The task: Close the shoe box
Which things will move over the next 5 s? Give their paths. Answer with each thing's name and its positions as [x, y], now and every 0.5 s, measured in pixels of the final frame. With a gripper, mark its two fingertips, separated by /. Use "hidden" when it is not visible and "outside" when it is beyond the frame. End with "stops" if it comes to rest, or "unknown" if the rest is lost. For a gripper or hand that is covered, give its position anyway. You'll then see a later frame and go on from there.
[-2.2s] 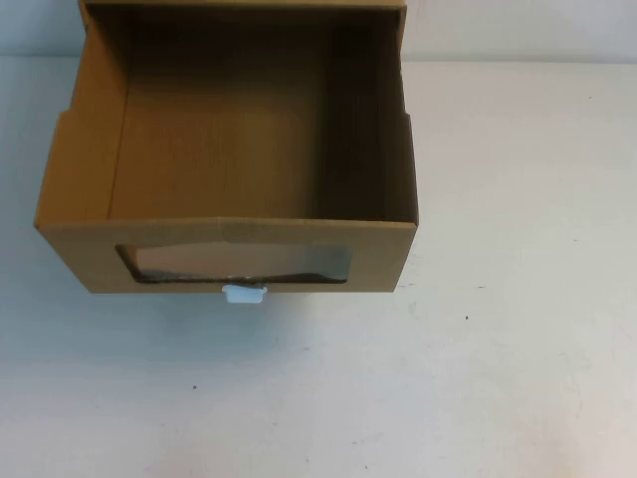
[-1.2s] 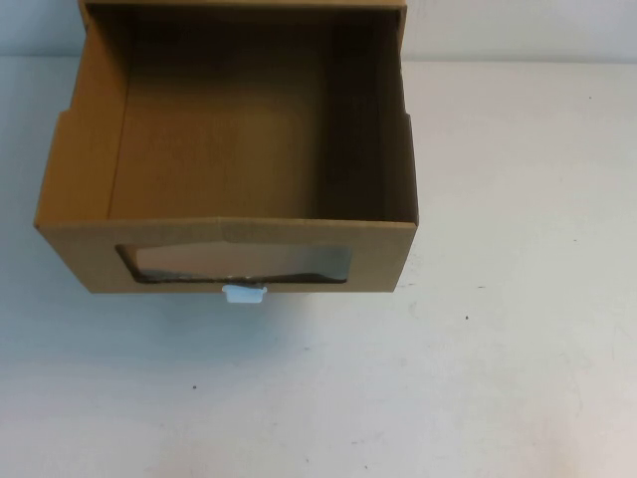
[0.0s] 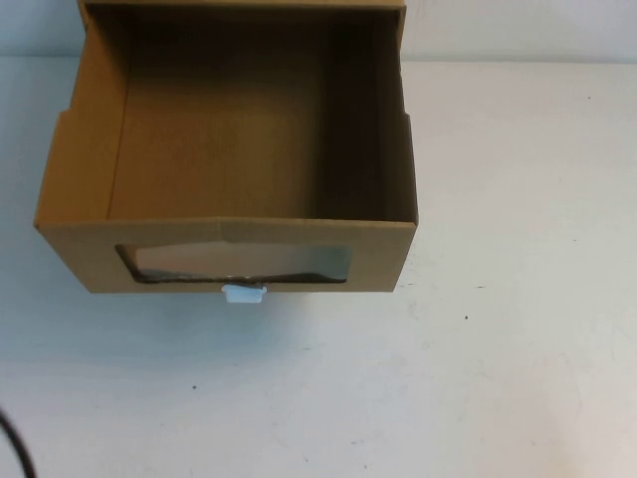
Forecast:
brown cardboard shoe box drawer: [231, 154] [231, 154] [231, 154] [231, 154] [231, 154] [231, 154] [231, 154] [232, 156] [233, 150] [236, 137] [238, 119]
right gripper: outside outside outside outside outside [610, 293]/[607, 316] [412, 266]/[415, 289] [260, 266]/[269, 289] [204, 241]/[213, 264] [209, 184]/[216, 208] [213, 132]/[219, 154]

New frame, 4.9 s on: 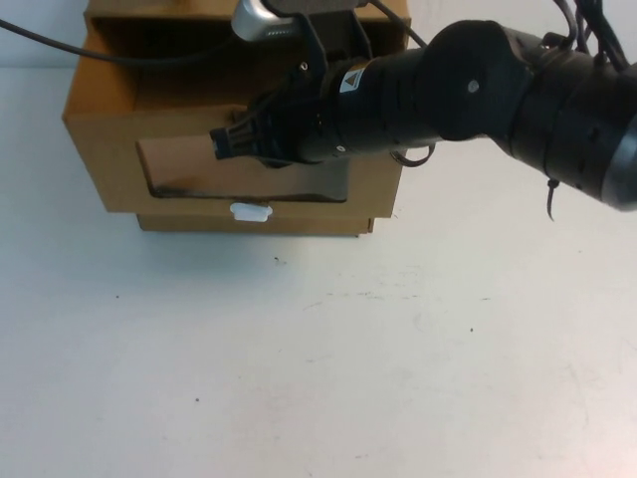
brown cardboard shoe box drawer: [238, 119] [239, 118] [237, 119] [238, 110] [239, 103] [241, 93] [246, 88] [246, 88] [245, 88] [243, 86] [241, 83]
right gripper: [212, 133]/[218, 155] [216, 124]/[222, 148] [224, 122]/[229, 149] [233, 94]/[237, 120] [241, 72]/[244, 99] [241, 42]/[245, 68] [251, 22]/[254, 48] [252, 22]/[255, 48] [250, 26]/[254, 51] [245, 28]/[249, 52] [240, 23]/[245, 48]

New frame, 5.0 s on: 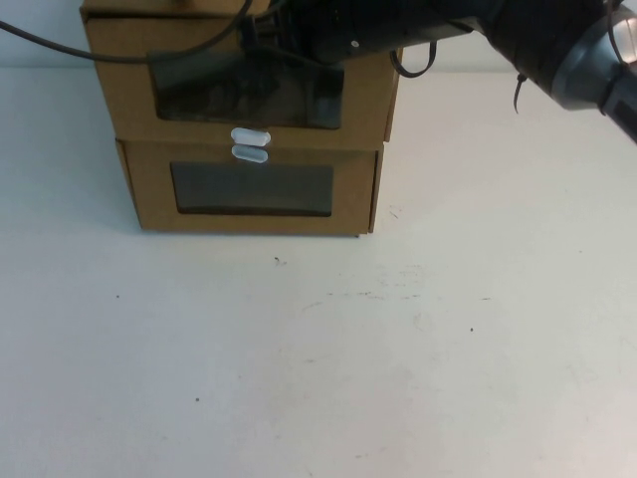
right gripper: [240, 23]/[245, 48] [245, 18]/[249, 46] [245, 16]/[249, 44] outside outside outside outside [634, 390]/[635, 397] [626, 412]/[620, 426] outside outside

